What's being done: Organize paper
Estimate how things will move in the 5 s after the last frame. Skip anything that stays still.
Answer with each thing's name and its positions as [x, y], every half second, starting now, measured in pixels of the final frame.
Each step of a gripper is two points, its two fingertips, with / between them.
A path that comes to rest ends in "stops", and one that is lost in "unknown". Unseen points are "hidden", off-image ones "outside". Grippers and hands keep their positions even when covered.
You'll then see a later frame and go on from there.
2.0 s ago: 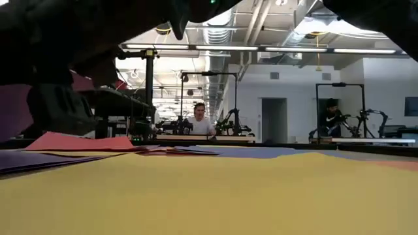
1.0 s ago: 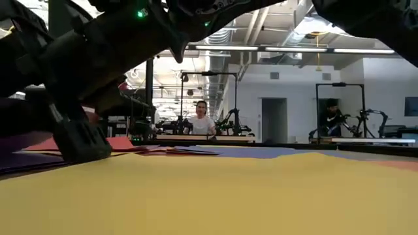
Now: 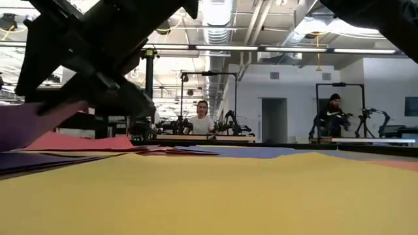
purple paper sheet: [29, 123] [36, 157] stops
blue paper sheet: [281, 153] [281, 153] [281, 153] [281, 153] [281, 153] [281, 153] [281, 153] [281, 153] [297, 154] [327, 155] [344, 156]
blue paper sheet: [235, 152] [235, 152] [235, 152] [235, 152] [235, 152] [235, 152] [228, 152] [223, 152] stops
left gripper: outside outside outside [172, 57]/[155, 52] [186, 106]/[159, 98] [195, 145]/[185, 140] [185, 153]/[181, 149] [177, 153]/[173, 150] [175, 153]/[171, 150] stops
right gripper: [37, 114]/[17, 95] [129, 23]/[112, 7] [244, 27]/[234, 22] [278, 82]/[271, 80] [292, 123]/[283, 120] [296, 135]/[288, 132] [320, 148]/[312, 146] [323, 148]/[316, 146] [315, 151]/[309, 150] [328, 155]/[324, 154] [340, 155]/[337, 155]

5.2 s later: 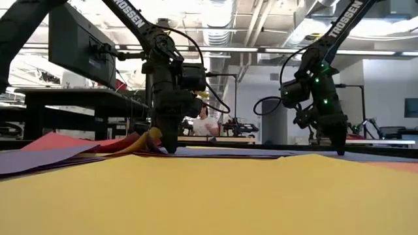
blue paper sheet: [222, 152] [222, 152] [221, 152] [219, 152] [218, 152] [219, 152] [220, 151] [223, 148] [248, 130] [293, 110] [303, 128]
left gripper: [172, 153]/[168, 150] [180, 139]/[176, 136] [173, 145]/[173, 142] [166, 151]/[169, 149] [161, 155]/[167, 154] [165, 155]/[170, 154] [168, 154]/[173, 153] [174, 147]/[178, 146] [196, 116]/[199, 115] [231, 87]/[234, 86] [243, 86]/[245, 83]
right gripper: [342, 155]/[339, 155] [328, 144]/[323, 143] [316, 121]/[311, 119] [304, 99]/[299, 95] [294, 80]/[289, 76] [294, 80]/[289, 75] [294, 80]/[289, 75] [293, 76]/[289, 72] [295, 60]/[290, 55] [305, 45]/[301, 39] [312, 50]/[307, 43]

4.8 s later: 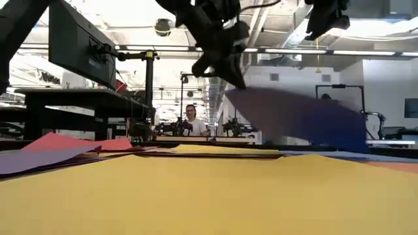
blue paper sheet: [307, 119] [296, 141] [292, 149] [292, 149] [292, 149] [292, 149] [300, 146] [322, 126] [343, 128] [359, 149] [352, 146]
left gripper: [243, 89]/[245, 87] [242, 81]/[244, 77] [225, 86]/[227, 84] [206, 95]/[208, 93] [204, 95]/[206, 93] [204, 95]/[206, 93] [202, 96]/[204, 94] [198, 96]/[200, 94] [192, 96]/[194, 93] [187, 95]/[189, 93] [187, 95]/[189, 93]
right gripper: [310, 40]/[306, 35] [315, 63]/[309, 55] [320, 98]/[313, 93] [323, 130]/[316, 126] [312, 146]/[304, 144] [305, 152]/[299, 152] [310, 151]/[306, 151] [309, 131]/[306, 131] [315, 132]/[311, 132] [329, 154]/[325, 153] [326, 155]/[322, 155]

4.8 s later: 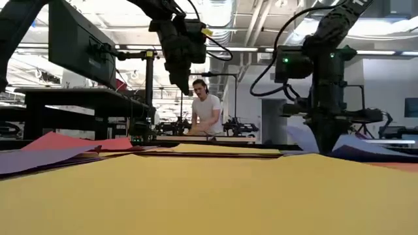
blue paper sheet: [353, 146] [350, 146] [359, 152] [358, 152] [356, 155] [356, 155] [356, 155] [355, 155] [352, 155] stops
left gripper: [187, 95]/[189, 93] [187, 95]/[189, 93] [187, 95]/[189, 93] [187, 95]/[189, 93] [186, 95]/[189, 92] [187, 95]/[189, 92] [191, 95]/[193, 92] [191, 94]/[194, 91] [191, 94]/[194, 91] [191, 85]/[194, 83] [194, 96]/[197, 93]
right gripper: [327, 155]/[323, 155] [323, 155]/[319, 155] [327, 157]/[317, 155] [324, 153]/[308, 151] [325, 139]/[311, 138] [351, 129]/[341, 128] [381, 153]/[364, 153] [379, 162]/[362, 162] [365, 161]/[350, 160] [332, 131]/[319, 127] [303, 125]/[289, 120]

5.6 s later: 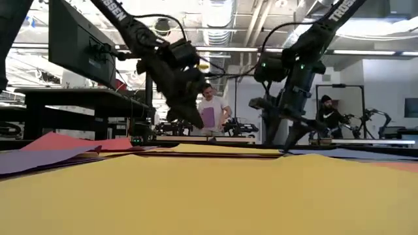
yellow paper sheet: [218, 149] [219, 145] [219, 141] [219, 136] [219, 131] [217, 126] [212, 126] [217, 129] [223, 136] [218, 140] [215, 133]
left gripper: [201, 129]/[203, 125] [196, 140]/[199, 137] [192, 151]/[195, 148] [197, 144]/[200, 141] [205, 133]/[208, 129] [209, 126]/[211, 122] [206, 130]/[208, 125] [206, 129]/[208, 125] [207, 129]/[209, 125] [206, 117]/[208, 113] [201, 88]/[199, 85]
right gripper: [285, 151]/[266, 149] [275, 151]/[258, 146] [266, 150]/[250, 142] [253, 143]/[239, 133] [240, 134]/[228, 121] [224, 117]/[213, 103] [224, 101]/[216, 86] [230, 105]/[220, 93] [244, 121]/[231, 109] [247, 125]/[238, 118] [247, 106]/[245, 104]

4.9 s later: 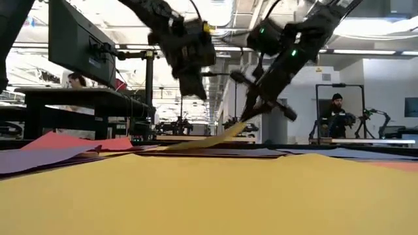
yellow paper sheet: [209, 141] [240, 99] [214, 64] [179, 40] [111, 59] [247, 132] [266, 147] [252, 161] [256, 166] [261, 177] [261, 176]
left gripper: [204, 101]/[206, 97] [188, 37]/[168, 36] outside outside outside outside outside outside outside outside outside
right gripper: [243, 121]/[240, 119] [262, 46]/[261, 44] outside outside [270, 31]/[268, 25] [287, 77]/[288, 72] [286, 84]/[288, 79] [296, 123]/[300, 118] [304, 131]/[311, 130] [303, 100]/[327, 120] [291, 36]/[327, 78]

